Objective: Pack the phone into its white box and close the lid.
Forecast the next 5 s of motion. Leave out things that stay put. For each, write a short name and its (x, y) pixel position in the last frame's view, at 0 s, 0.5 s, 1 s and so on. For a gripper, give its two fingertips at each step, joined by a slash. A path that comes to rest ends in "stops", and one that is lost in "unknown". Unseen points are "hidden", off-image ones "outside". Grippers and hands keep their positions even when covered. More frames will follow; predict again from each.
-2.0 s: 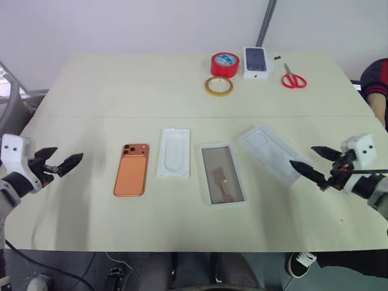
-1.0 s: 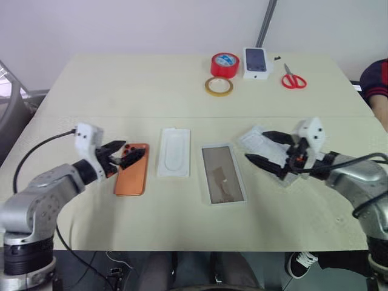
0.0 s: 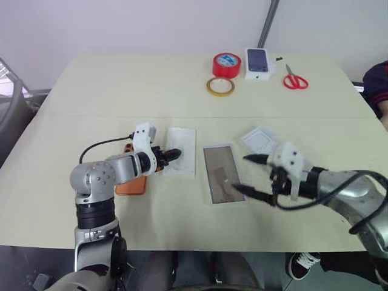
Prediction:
white insert tray: (180, 152) (178, 147) (166, 132) (174, 132) (194, 152) (196, 157) (197, 161) stops
white box base: (223, 174) (227, 172) (213, 166) (198, 161) stops
left gripper: (181, 152)/(175, 155) (172, 148)/(169, 153) (156, 133)/(155, 140) (164, 133)/(162, 142) (184, 152)/(185, 162) (170, 148)/(159, 147) (155, 154)/(139, 144) (146, 161)/(130, 150) (144, 159)/(128, 149) (122, 156)/(100, 153) (136, 167)/(117, 171)
right gripper: (231, 185)/(242, 158) (228, 197)/(233, 186) (213, 196)/(214, 191) (199, 186)/(202, 161) (227, 168)/(234, 147) (209, 153)/(212, 144) (192, 147)/(194, 145) (195, 159)/(197, 157) (195, 164)/(197, 161) (163, 153)/(165, 151) (148, 177)/(150, 174)

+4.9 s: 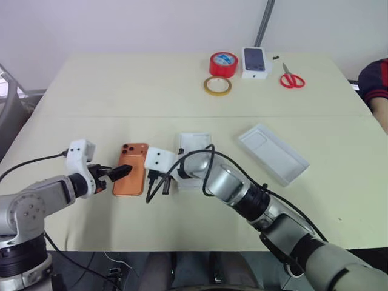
orange phone: (132, 170) (141, 169) (141, 169) (143, 166) (153, 159) (173, 157) (193, 154) (196, 158) (197, 160) (200, 160) (237, 176)
white insert tray: (197, 161) (197, 161) (197, 161) (197, 161) (197, 161) (197, 161) (197, 161) (197, 161) (197, 161) (200, 161) (237, 176)
white box base: (198, 161) (198, 161) (198, 161) (198, 161) (198, 161) (198, 161) (198, 161) (198, 161) (198, 161) (201, 161) (237, 177)
left gripper: (132, 167)/(113, 170) (150, 169)/(131, 172) (150, 165)/(134, 171) (147, 165)/(138, 169) (154, 160)/(148, 164) (173, 157)/(167, 162) (193, 154)/(187, 159) (184, 152)/(178, 156) (167, 151)/(164, 154) (181, 156)/(179, 159) (217, 173)/(216, 175)
right gripper: (148, 176)/(149, 173) (150, 177)/(151, 174) (151, 176)/(152, 173) (153, 175)/(154, 172) (170, 168)/(172, 165) (204, 160)/(205, 158) (238, 152)/(239, 150) (233, 154)/(234, 152) (227, 156)/(228, 154) (218, 160)/(219, 158) (250, 176)/(251, 174)

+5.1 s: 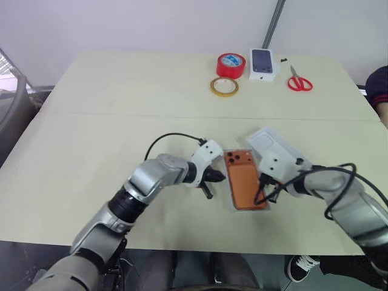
orange phone: (246, 180) (252, 186) (252, 186) (252, 186) (252, 186) (252, 186) (252, 186) (252, 186) (252, 186) hidden hidden
white insert tray: (246, 180) (253, 186) (253, 186) (253, 186) (253, 186) (253, 186) (253, 186) (253, 186) (253, 186) hidden hidden
white box base: (246, 181) (253, 186) (253, 186) (253, 186) (253, 186) (253, 186) (253, 186) (253, 186) (253, 186) hidden hidden
white box lid with orange phone picture: (280, 156) (279, 155) (278, 154) (270, 152) (231, 145) (214, 168) (238, 170) (236, 178) (244, 176) (253, 181) (257, 183)
left gripper: (226, 176)/(224, 179) (230, 177)/(228, 179) (205, 167)/(203, 169) (198, 171)/(197, 173) (190, 156)/(189, 158) (198, 156)/(197, 158) (231, 162)/(230, 164) (215, 153)/(214, 155) (223, 172)/(222, 174) (231, 178)/(230, 180) (235, 181)/(234, 183)
right gripper: (259, 180)/(260, 178) (271, 184)/(273, 180) (269, 170)/(281, 156) (258, 158)/(262, 155) (226, 145)/(229, 144) (208, 161)/(211, 160) (255, 148)/(265, 145) (272, 162)/(275, 158) (263, 165)/(265, 163) (270, 174)/(272, 171) (274, 179)/(276, 177)

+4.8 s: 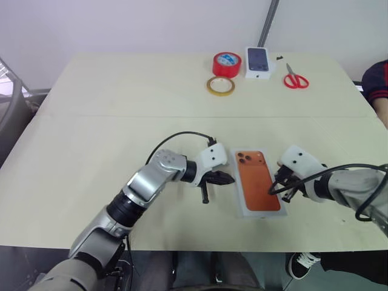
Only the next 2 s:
left gripper: (235, 180)/(234, 182) (234, 183)/(233, 184) (242, 168)/(241, 170) (206, 145)/(205, 147) (178, 132)/(176, 134)
right gripper: (274, 177)/(276, 175) (273, 182)/(275, 180) (271, 197)/(272, 195) (272, 168)/(274, 166) (275, 147)/(276, 145)

